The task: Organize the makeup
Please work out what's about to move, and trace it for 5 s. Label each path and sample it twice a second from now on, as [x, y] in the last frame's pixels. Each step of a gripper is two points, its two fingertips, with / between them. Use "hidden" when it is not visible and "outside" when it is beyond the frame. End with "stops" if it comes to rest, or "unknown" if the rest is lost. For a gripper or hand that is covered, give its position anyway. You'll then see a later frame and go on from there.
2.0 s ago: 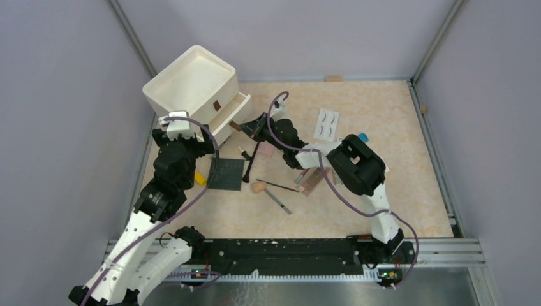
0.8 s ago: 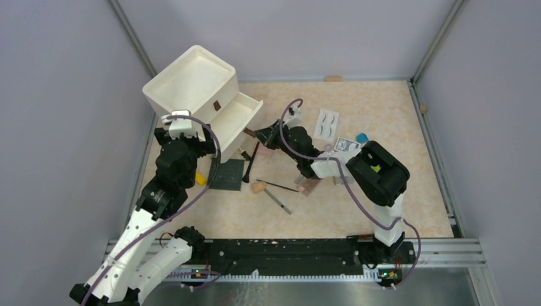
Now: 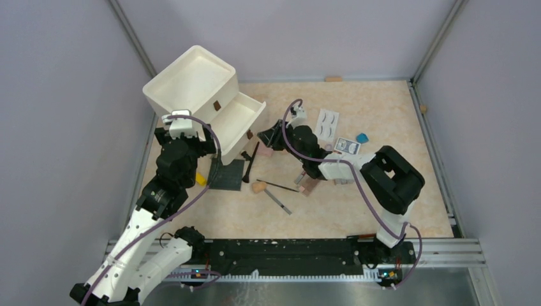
small pink square compact: [265, 150] [265, 150] [265, 150] hidden hidden hidden [286, 142] [265, 101] hidden hidden [243, 117]
black makeup brush: [251, 162] [251, 162] [251, 162] [251, 162] [251, 162] [256, 169] [262, 174] stops
robot's right gripper: [259, 133]/[264, 133] [263, 142]/[276, 133] [262, 152]/[269, 137] [262, 155]/[269, 138] [265, 155]/[269, 143] [276, 160]/[279, 150] [286, 149]/[292, 139] [270, 106]/[278, 98] [245, 114]/[252, 106] [239, 110]/[249, 100] [244, 109]/[259, 97]

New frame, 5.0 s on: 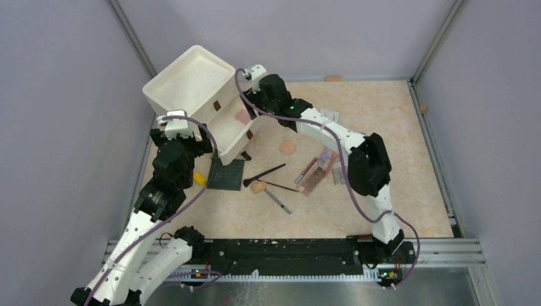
long brown eyeshadow palette: [314, 178] [314, 178] [314, 178] [314, 178] [314, 179] [314, 180] [314, 180] [314, 180] [314, 181] [311, 165] [277, 129]
robot's right gripper: [247, 107]/[263, 97] [298, 127]/[320, 131] [317, 167]/[337, 176] [310, 172]/[328, 181] [308, 175]/[324, 182] [309, 175]/[321, 181] [308, 175]/[322, 182] [308, 176]/[322, 181] [309, 176]/[321, 180] [306, 160]/[319, 162] [268, 122]/[281, 125]

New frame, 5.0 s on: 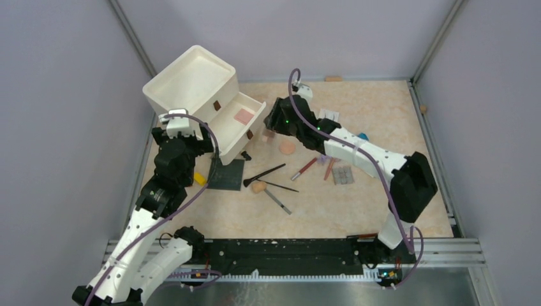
long brown eyeshadow palette: [274, 126] [238, 114] [231, 117] [227, 120] [227, 125] stops
small grey square palette: [342, 175] [342, 175] hidden hidden hidden hidden [342, 175] [342, 175] [342, 175] [342, 175] [290, 154]
robot's right gripper: [266, 121]/[279, 124] [229, 103]/[241, 108] [225, 113]/[236, 119] [221, 113]/[232, 118] [213, 109]/[231, 119] [223, 113]/[243, 115] [319, 131]/[346, 134] [334, 173]/[359, 172] [332, 178]/[355, 177] [336, 176]/[352, 176] [303, 134]/[320, 131]

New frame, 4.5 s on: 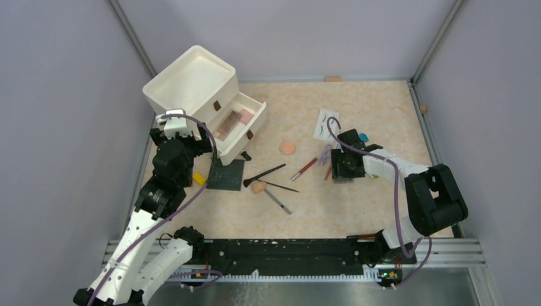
small grey square palette: [342, 175] [287, 153] [231, 130] hidden hidden [227, 139] [227, 139] [227, 139] hidden hidden hidden
robot's left gripper: [174, 133]/[203, 129] [174, 133]/[203, 129] [147, 141]/[177, 130] [146, 142]/[176, 130] [148, 141]/[177, 130] [155, 138]/[184, 129] [175, 135]/[203, 131] [188, 133]/[215, 133] [202, 134]/[228, 136] [209, 135]/[235, 137] [228, 142]/[252, 144]
robot's right gripper: [336, 176]/[352, 176] [298, 131]/[315, 128] [224, 130]/[236, 119] [216, 136]/[226, 123] [220, 139]/[232, 124] [218, 134]/[232, 117] [272, 116]/[293, 108] [340, 150]/[363, 156] [350, 154]/[372, 163] [347, 155]/[372, 164] [337, 155]/[359, 163]

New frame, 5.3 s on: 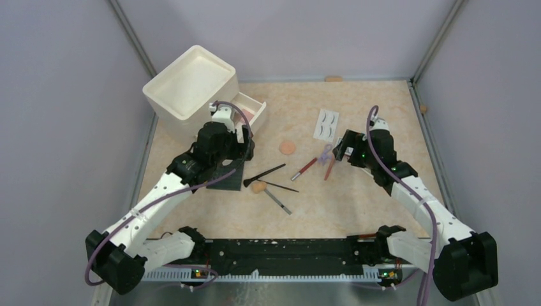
red lip gloss tube with silver cap: [304, 168] [304, 168] [304, 168] [304, 168] [302, 168] [299, 167] [265, 124] hidden hidden hidden hidden
robot's left gripper: [229, 142]/[253, 144] [223, 138]/[248, 141] [217, 139]/[243, 144] [205, 134]/[232, 138] [204, 133]/[231, 137] [204, 133]/[231, 136] [195, 133]/[223, 133] [189, 132]/[217, 131] [188, 132]/[216, 132] [189, 133]/[217, 132] [199, 133]/[227, 134]
robot's right gripper: [335, 150]/[357, 155] [339, 149]/[362, 155] [344, 148]/[369, 156] [308, 153]/[325, 158] [297, 160]/[312, 164] [299, 164]/[300, 164] [265, 118]/[266, 118] [228, 104]/[230, 105] [225, 105]/[236, 111] [279, 95]/[293, 96] [331, 143]/[348, 144]

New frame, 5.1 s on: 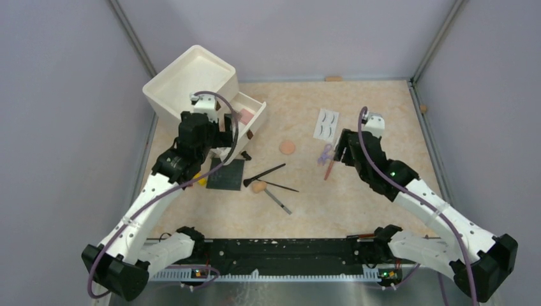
white drawer organizer cabinet: [193, 95] [193, 95] [193, 95] [193, 95] [193, 95] [193, 95] [193, 95] [198, 95] [207, 99] [210, 99] [205, 90]
small pink square compact: [245, 116] [245, 116] [245, 116] [245, 116] [245, 116] [245, 116] [245, 116] [249, 117] [255, 124] [257, 124] [252, 113]
long brown eyeshadow palette: [227, 125] [227, 125] [227, 125] [227, 125] [227, 125] [227, 125] [227, 125] [230, 126] [234, 131] [236, 130] [232, 120]
robot's left gripper: [202, 128]/[229, 129] [198, 80]/[227, 79] [166, 78]/[190, 71] [156, 83]/[179, 75] [151, 92]/[174, 82] [147, 102]/[167, 90] [157, 107]/[168, 100] [164, 106]/[173, 100] [174, 107]/[183, 102] [176, 106]/[186, 101] [179, 105]/[189, 100]
robot's right gripper: [338, 147]/[356, 150] [326, 160]/[342, 163] [322, 163]/[338, 165] [319, 164]/[335, 166] [317, 166]/[332, 168] [314, 167]/[329, 169] [313, 167]/[328, 168] [291, 149]/[304, 150] [272, 142]/[278, 144] [264, 147]/[268, 148] [254, 137]/[258, 138]

